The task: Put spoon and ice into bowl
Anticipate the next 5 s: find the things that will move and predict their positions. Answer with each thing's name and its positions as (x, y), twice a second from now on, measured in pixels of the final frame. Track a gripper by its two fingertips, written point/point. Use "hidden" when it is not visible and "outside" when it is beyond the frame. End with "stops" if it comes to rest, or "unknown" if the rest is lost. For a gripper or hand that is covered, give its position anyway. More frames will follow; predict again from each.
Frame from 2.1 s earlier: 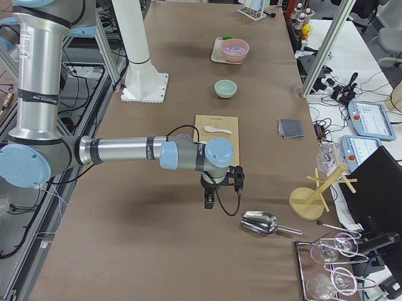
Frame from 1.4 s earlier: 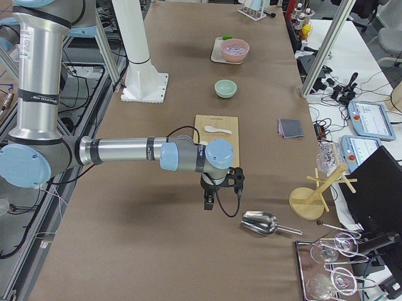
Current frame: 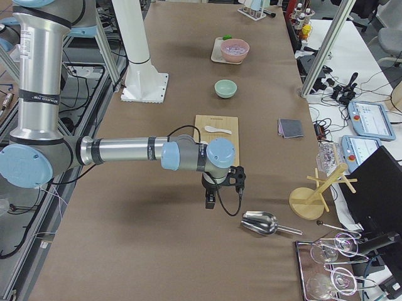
robot's left gripper: outside outside outside outside outside (242, 6)/(237, 9) (243, 18)/(239, 20) (239, 36)/(235, 39) (239, 43)/(235, 47) (240, 47)/(237, 50) (239, 49)/(236, 52)
robot's right gripper: (209, 183)/(208, 204) (209, 182)/(208, 204) (209, 182)/(208, 203) (209, 182)/(209, 203) (210, 181)/(209, 202) (216, 175)/(216, 196) (224, 160)/(226, 181) (229, 149)/(232, 169) (234, 142)/(236, 161) stops

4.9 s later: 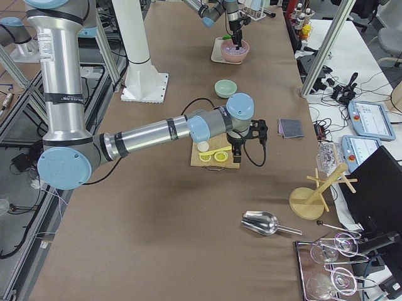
clear ice cube: (234, 50) (234, 50) (234, 50) (234, 50) (234, 50) (234, 50) (234, 49) (237, 48) (241, 47) (244, 47) (242, 52)
robot's left gripper: (239, 49)/(237, 51) (237, 50)/(235, 52) (236, 50)/(234, 52) (235, 51)/(233, 53) (234, 52)/(233, 54) (234, 52)/(233, 53) (234, 50)/(233, 51) (239, 45)/(238, 46) (244, 43)/(243, 44) (245, 47)/(245, 47) (241, 56)/(241, 57)
robot's right gripper: (234, 140)/(235, 159) (234, 140)/(235, 159) (235, 140)/(236, 159) (235, 141)/(235, 160) (235, 141)/(235, 160) (235, 141)/(235, 160) (235, 140)/(236, 159) (235, 132)/(236, 151) (231, 116)/(231, 132) (222, 115)/(222, 129) (221, 120)/(221, 132)

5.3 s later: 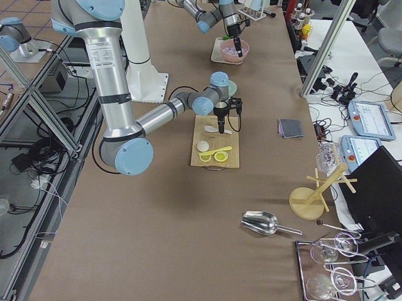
white spoon: (217, 130) (217, 130) (217, 130) (217, 130) (217, 130) (219, 123) (222, 114) (225, 105) (228, 96) (231, 87) (230, 82)
clear ice cube: (241, 56) (237, 62) (234, 67) (234, 67) (234, 67) hidden hidden hidden hidden (225, 92) (225, 92)
robot's left gripper: (239, 59)/(239, 60) (235, 65)/(235, 66) (234, 66)/(234, 67) (234, 66)/(233, 67) (234, 66)/(233, 67) (230, 69)/(230, 70) (226, 76)/(225, 77) (230, 80)/(229, 81) (233, 73)/(231, 77) (241, 44)/(237, 49) (244, 13)/(239, 17)
robot's right gripper: (221, 123)/(222, 134) (223, 124)/(223, 134) (223, 127)/(223, 136) (223, 129)/(223, 135) (223, 130)/(223, 132) (226, 119)/(227, 121) (230, 111)/(230, 113) (230, 105)/(230, 107) (229, 95)/(229, 97) (235, 85)/(234, 87) (236, 83)/(236, 85)

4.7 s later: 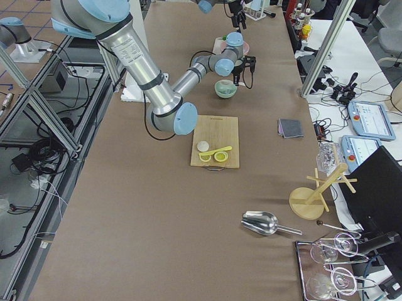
robot's left gripper: (244, 29)/(239, 33) (244, 7)/(239, 11) (244, 4)/(239, 7) outside/(238, 5) outside/(234, 3) outside/(227, 3) outside outside stops
robot's right gripper: (237, 83)/(237, 86) (234, 83)/(233, 85) (234, 77)/(233, 83) (238, 78)/(239, 91) (236, 106)/(240, 121) (237, 146)/(241, 162) (231, 170)/(234, 190) (222, 180)/(222, 201) (220, 184)/(219, 205) stops

